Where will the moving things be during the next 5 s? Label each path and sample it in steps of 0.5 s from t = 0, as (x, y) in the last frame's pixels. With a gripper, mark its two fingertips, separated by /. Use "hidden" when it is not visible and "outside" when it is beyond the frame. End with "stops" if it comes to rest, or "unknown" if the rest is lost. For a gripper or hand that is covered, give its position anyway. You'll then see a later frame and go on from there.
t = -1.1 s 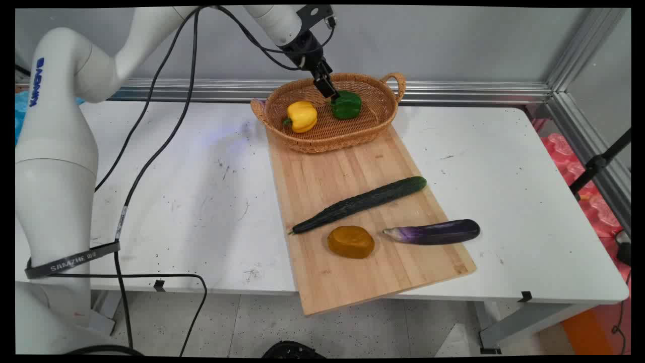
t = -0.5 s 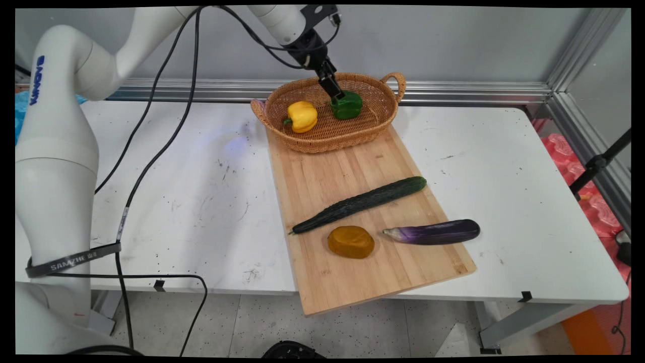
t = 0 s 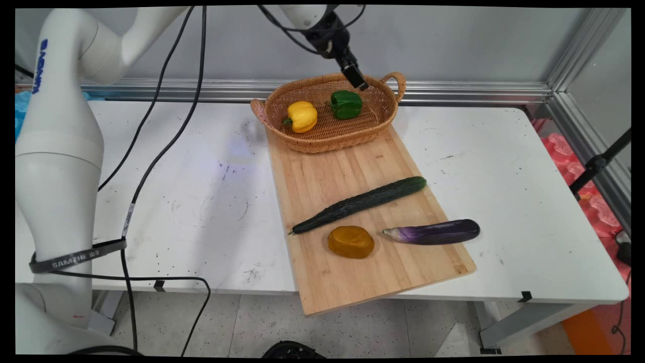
black two-finger gripper: (362, 88)/(365, 87) (381, 97)/(383, 94) (369, 124)/(370, 117) (339, 165)/(336, 153) (327, 191)/(321, 176) (331, 202)/(321, 189) (343, 206)/(335, 192) (356, 209)/(348, 194) (365, 215)/(356, 197) (368, 214)/(360, 198) (371, 205)/(366, 192)

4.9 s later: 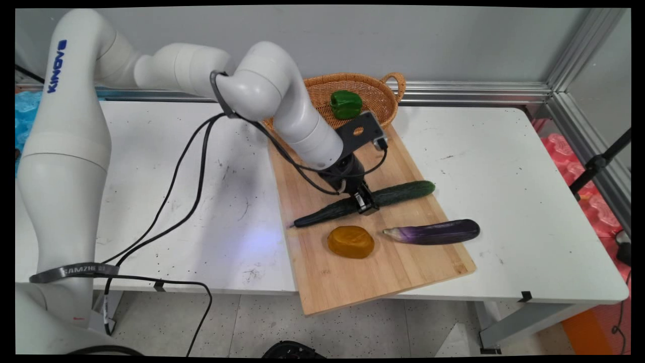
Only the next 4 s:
long dark green cucumber: (365, 203) (371, 178) (362, 131) (361, 113) (361, 96) (367, 98) (363, 102) (361, 107) (359, 112)
black two-finger gripper: (369, 211)/(364, 198) (375, 186)/(370, 173) (366, 139)/(363, 126) (363, 121)/(361, 109) (361, 103)/(359, 92) (367, 104)/(364, 94) (364, 109)/(361, 98) (361, 115)/(358, 102) (358, 120)/(356, 105)

